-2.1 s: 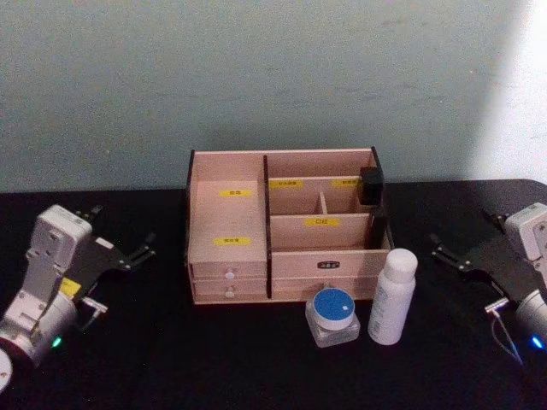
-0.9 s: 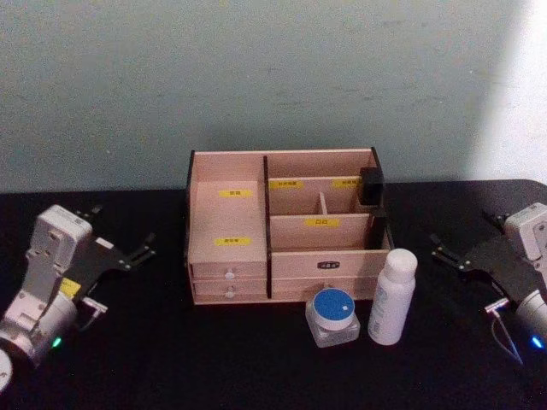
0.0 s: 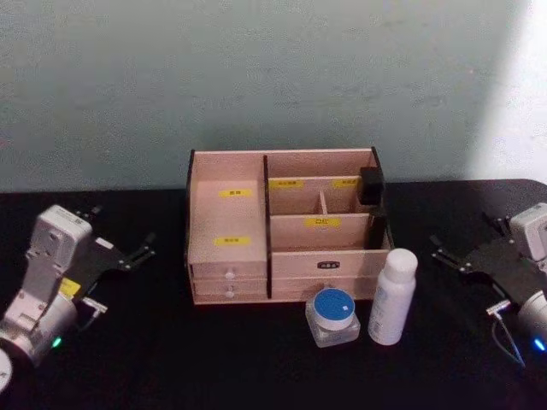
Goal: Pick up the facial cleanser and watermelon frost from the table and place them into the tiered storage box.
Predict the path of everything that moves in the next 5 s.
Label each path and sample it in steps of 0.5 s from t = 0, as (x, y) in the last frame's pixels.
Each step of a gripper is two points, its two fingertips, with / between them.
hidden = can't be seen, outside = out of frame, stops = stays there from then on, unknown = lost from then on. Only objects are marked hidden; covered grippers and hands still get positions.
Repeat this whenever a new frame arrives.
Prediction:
white bottle: (392, 297) (392, 297) (392, 297) (392, 297) (392, 297) (392, 297) (392, 297) (392, 297) (392, 297) (393, 297) (400, 287)
robot's right gripper: (436, 237)/(485, 211) (446, 276)/(492, 246) (447, 313)/(490, 277) (432, 343)/(469, 303) (406, 334)/(442, 297) (391, 315)/(428, 282) (378, 306)/(416, 274) (372, 302)/(410, 271) (374, 299)/(406, 273) (379, 295)/(401, 277) (387, 288)/(409, 269)

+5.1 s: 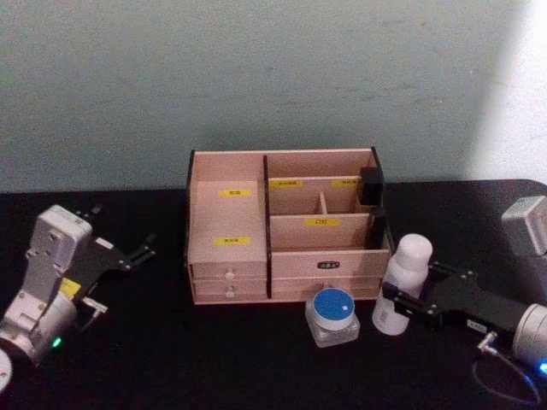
white bottle: (402, 284) (389, 247) (358, 198) (337, 177) (324, 166) (318, 163) (313, 163) (311, 163) (307, 170) (303, 179) (303, 185)
robot's right gripper: (388, 283)/(411, 263) (375, 247)/(396, 225) (344, 197)/(365, 176) (320, 179)/(339, 160) (312, 164)/(331, 146) (305, 161)/(325, 143) (300, 162)/(320, 145) (297, 161)/(318, 144) (293, 166)/(313, 150) (290, 178)/(309, 162) (289, 186)/(309, 170)

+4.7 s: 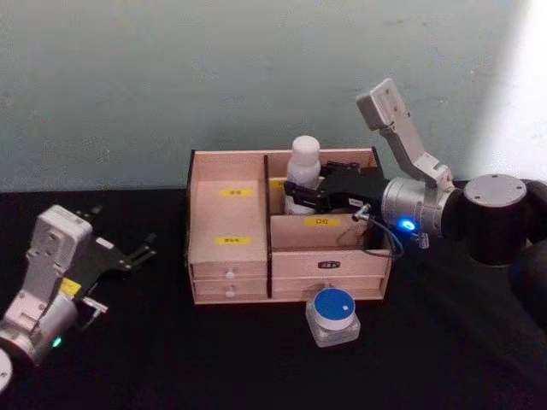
robot's right gripper: (289, 182)/(309, 166) (290, 188)/(310, 171) (291, 189)/(310, 172) (286, 194)/(316, 168) (287, 194)/(320, 166) (311, 209)/(344, 177) (338, 272)/(366, 234) (350, 324)/(376, 284) (343, 332)/(369, 293) (327, 325)/(353, 286) (317, 324)/(342, 284)

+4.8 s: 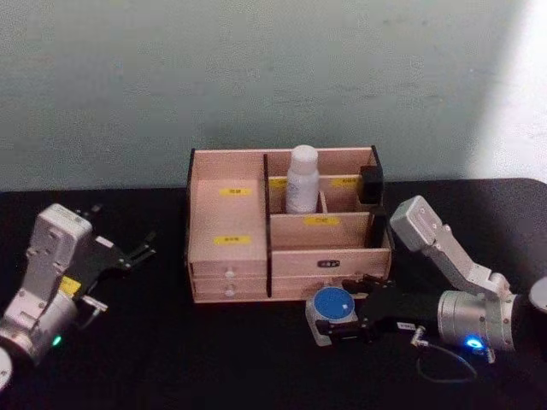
clear jar with blue lid: (332, 318) (331, 318) (330, 318) (331, 318) (333, 317) (332, 303) (304, 261) (271, 215) (249, 204) (240, 206) (238, 210)
robot's right gripper: (320, 323)/(345, 284) (316, 326)/(341, 286) (317, 326)/(341, 286) (319, 319)/(337, 291) (320, 320)/(337, 291) (326, 307)/(342, 276) (303, 258)/(320, 227) (261, 208)/(281, 180) (236, 201)/(257, 175) (226, 201)/(247, 176) (224, 208)/(245, 182)

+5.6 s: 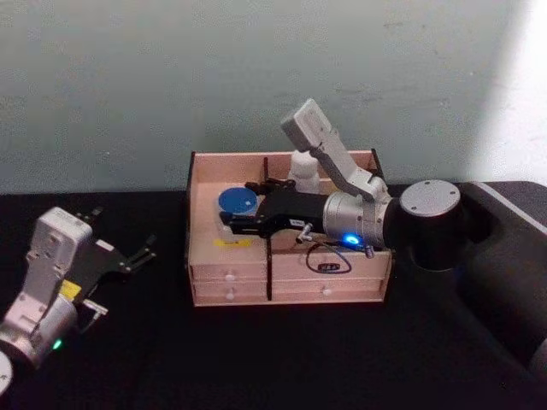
robot's right gripper: (224, 211)/(247, 183) (221, 215)/(251, 180) (224, 201)/(255, 166) (262, 221)/(291, 182) (313, 245)/(342, 205) (369, 185)/(412, 157) (402, 177)/(451, 158) (406, 190)/(457, 174) (403, 206)/(452, 190) stops

